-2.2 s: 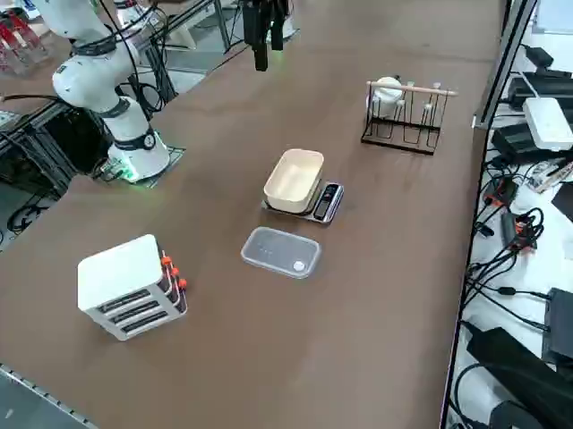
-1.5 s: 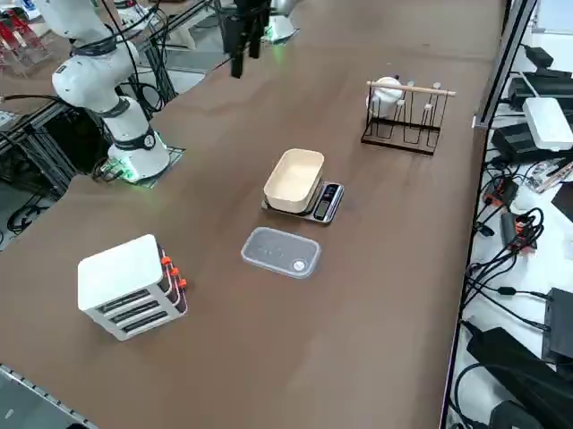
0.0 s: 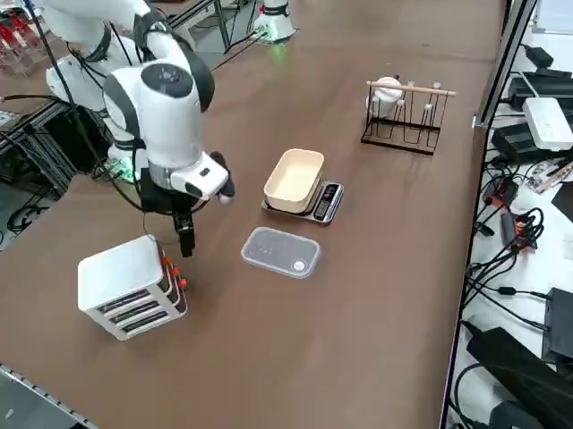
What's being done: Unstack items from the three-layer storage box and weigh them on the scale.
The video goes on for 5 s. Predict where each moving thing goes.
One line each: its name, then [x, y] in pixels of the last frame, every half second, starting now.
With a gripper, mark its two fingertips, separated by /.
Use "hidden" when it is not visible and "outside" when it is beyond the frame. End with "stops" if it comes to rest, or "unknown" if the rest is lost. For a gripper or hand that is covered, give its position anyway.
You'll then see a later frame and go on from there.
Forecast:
translucent top drawer with orange knob: [135, 272] [135, 272] [135, 272] [135, 272] [135, 272] [137, 271] [141, 269] [146, 267] [157, 263] [175, 256] [188, 251]
gripper: [186, 254]/[180, 225] [182, 261]/[179, 242] [178, 269]/[175, 251] [172, 272]/[169, 255] [172, 271]/[169, 257] [171, 267]/[170, 263] [171, 266]/[170, 263] [174, 264]/[174, 261] [202, 251]/[201, 249] [223, 245]/[222, 242] [232, 245]/[225, 227]

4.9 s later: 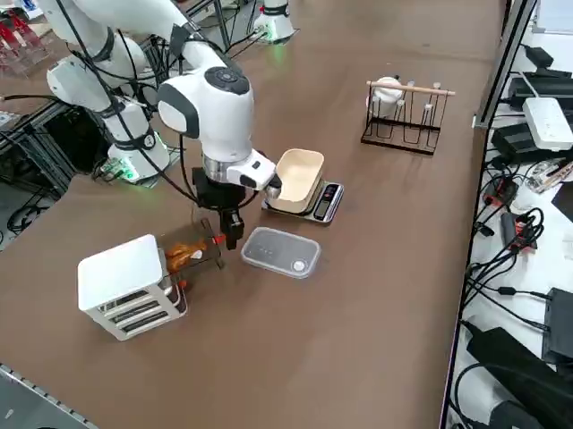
brown toy chicken: [184, 254] [184, 254] [184, 254] [184, 254] [184, 254] [185, 255] [201, 234] [221, 206] [241, 179] [270, 173] [286, 177]
gripper: [230, 247]/[225, 234] [231, 217]/[223, 188] [197, 241]/[191, 212] [199, 259]/[193, 232] [200, 262]/[194, 236] [196, 264]/[192, 243] [195, 253]/[192, 242] [209, 226]/[207, 214] [246, 186]/[247, 175] [282, 181]/[286, 171] [291, 185]/[297, 170]

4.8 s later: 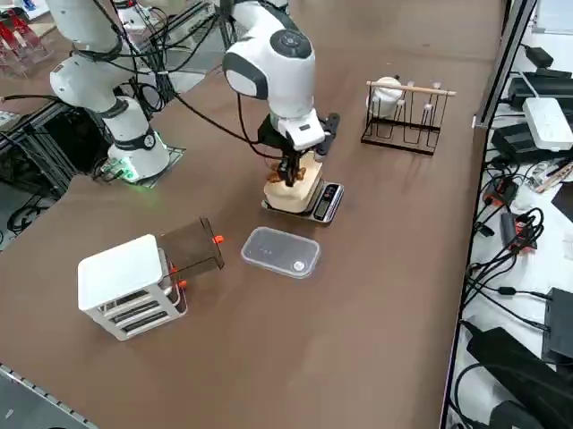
translucent top drawer with orange knob: [188, 251] [188, 251] [188, 251] [188, 251] [183, 253] [179, 256] [171, 259] [153, 265] [135, 272] stops
brown toy chicken: [286, 173] [287, 180] [288, 186] [289, 192] stops
gripper: [290, 184]/[295, 174] [289, 187]/[300, 163] [268, 195]/[272, 176] [235, 216]/[235, 215] [234, 229]/[234, 228] [221, 235]/[221, 235] [202, 243]/[202, 243] [178, 253]/[178, 252] [167, 257]/[167, 257] [168, 257]/[168, 256] [197, 249]/[196, 242]

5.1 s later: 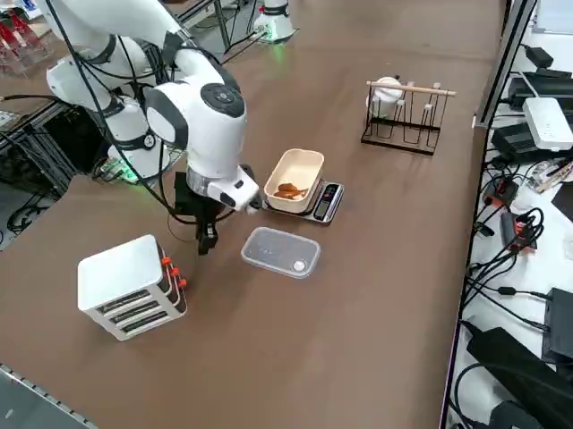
translucent middle drawer with orange knob: [144, 284] [144, 284] [144, 284] [144, 284] [144, 284] [144, 284] [144, 284] [144, 284] [144, 284] [158, 279] [177, 271]
gripper: [202, 252]/[200, 241] [194, 277]/[192, 259] [183, 283]/[181, 265] [179, 281]/[177, 263] [176, 282]/[175, 265] [176, 282]/[175, 266] [176, 280]/[176, 270] [176, 277]/[176, 273] [176, 277]/[176, 273] [193, 270]/[193, 266] [218, 260]/[217, 256]

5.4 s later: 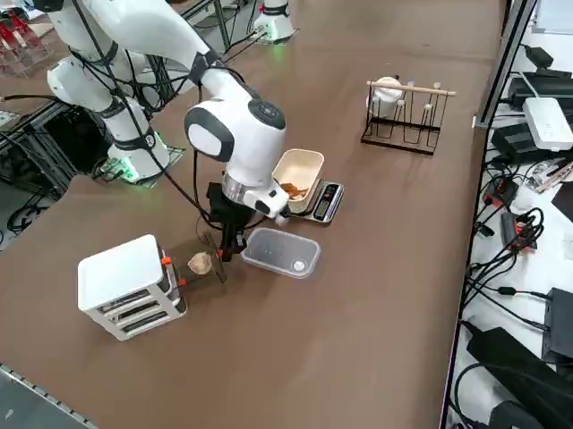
beige garlic-shaped toy: [201, 263] [201, 263] [201, 263] [201, 263] [201, 263] [200, 263] [199, 263] [198, 261] [195, 255] [207, 235] [231, 207]
gripper: [225, 258]/[224, 254] [231, 263]/[227, 242] [216, 252]/[214, 225] [193, 264]/[193, 242] [195, 271]/[195, 249] [201, 275]/[201, 251] [203, 276]/[203, 253] [202, 276]/[202, 257] [200, 270]/[200, 256] [206, 248]/[207, 233] [240, 212]/[241, 197]

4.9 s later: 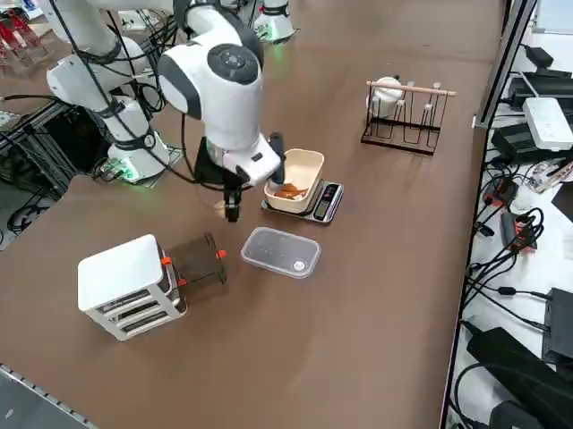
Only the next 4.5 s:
translucent middle drawer with orange knob: [192, 265] [192, 265] [192, 265] [192, 265] [192, 265] [192, 265] [192, 265] [186, 268] [174, 272] [163, 277]
beige garlic-shaped toy: [226, 209] [249, 202] [271, 196] [284, 194] stops
gripper: [231, 220]/[232, 205] [266, 189]/[271, 175] [288, 186]/[296, 171] [285, 189]/[299, 163] [264, 202]/[271, 183] [246, 218]/[246, 217] [239, 238]/[239, 237] [227, 247]/[227, 247] [210, 255]/[210, 255] [194, 261]/[194, 260]

